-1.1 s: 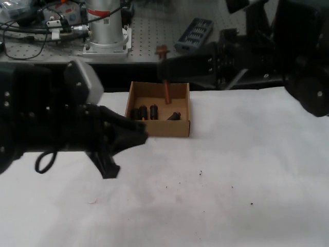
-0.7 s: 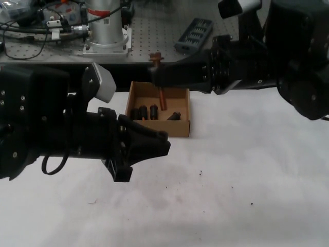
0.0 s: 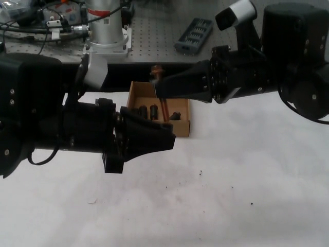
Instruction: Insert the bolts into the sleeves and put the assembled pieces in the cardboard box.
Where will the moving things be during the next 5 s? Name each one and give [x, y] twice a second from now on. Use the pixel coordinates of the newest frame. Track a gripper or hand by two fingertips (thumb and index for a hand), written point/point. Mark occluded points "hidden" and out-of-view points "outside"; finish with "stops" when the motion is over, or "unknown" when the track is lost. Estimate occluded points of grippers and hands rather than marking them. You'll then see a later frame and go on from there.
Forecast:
orange bolt: [162, 93] [163, 92] [165, 94] [163, 84] [161, 75] [158, 66] [152, 93] [148, 111] [152, 115] [156, 118] [156, 118]
black sleeve: [168, 134] [169, 128] [170, 120] [166, 100] [162, 80] [157, 60] [152, 89] [148, 109] [153, 113] [156, 116] [156, 116]
bolt with black sleeve: [154, 115] [154, 115] [154, 115] [154, 115] [154, 115] [154, 115] [154, 115] [154, 115] [165, 116] [175, 116] [175, 116]
robot's left gripper: [164, 146]/[166, 151] [164, 137]/[167, 140] [165, 128]/[168, 129] [164, 127]/[168, 126] [157, 111]/[162, 110] [156, 72]/[162, 72] [156, 99]/[162, 99] [151, 115]/[157, 115] [148, 88]/[163, 89] outside outside
robot's right gripper: [158, 88]/[158, 88] [158, 88]/[158, 89] [161, 94]/[160, 94] [162, 100]/[162, 100] [177, 88]/[182, 93] [211, 132]/[214, 133] [247, 150]/[250, 149] [266, 179]/[269, 177] [262, 179]/[266, 177] [283, 26]/[285, 24] [321, 31]/[322, 28]

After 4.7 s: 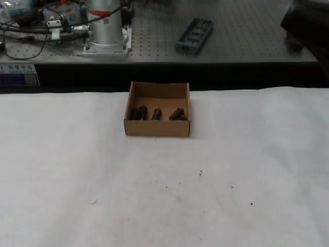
bolt with black sleeve: [143, 116] [143, 116] [143, 116] [143, 116] [143, 116] [143, 116] [143, 116] [143, 116] [143, 116] [145, 115] [150, 111]
human hand: outside outside outside outside outside outside outside outside [43, 127]/[54, 122] [138, 120]/[159, 114] [146, 118]/[158, 113]
robot's left gripper: outside [26, 15]/[26, 15] [42, 136]/[42, 136] [49, 177]/[49, 177] [48, 178]/[48, 178] [38, 208]/[38, 208] [35, 216]/[35, 216] stops
robot's right gripper: [292, 14]/[293, 12] outside [307, 178]/[308, 176] [302, 197]/[303, 196] [302, 196]/[303, 195] [326, 185]/[328, 183] outside stops

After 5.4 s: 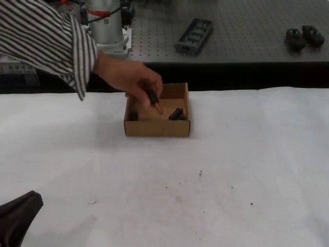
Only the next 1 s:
bolt with black sleeve: [154, 100] [154, 127] [155, 144]
human hand: [149, 105]/[158, 98] [160, 129]/[168, 125] [168, 144]/[174, 141]

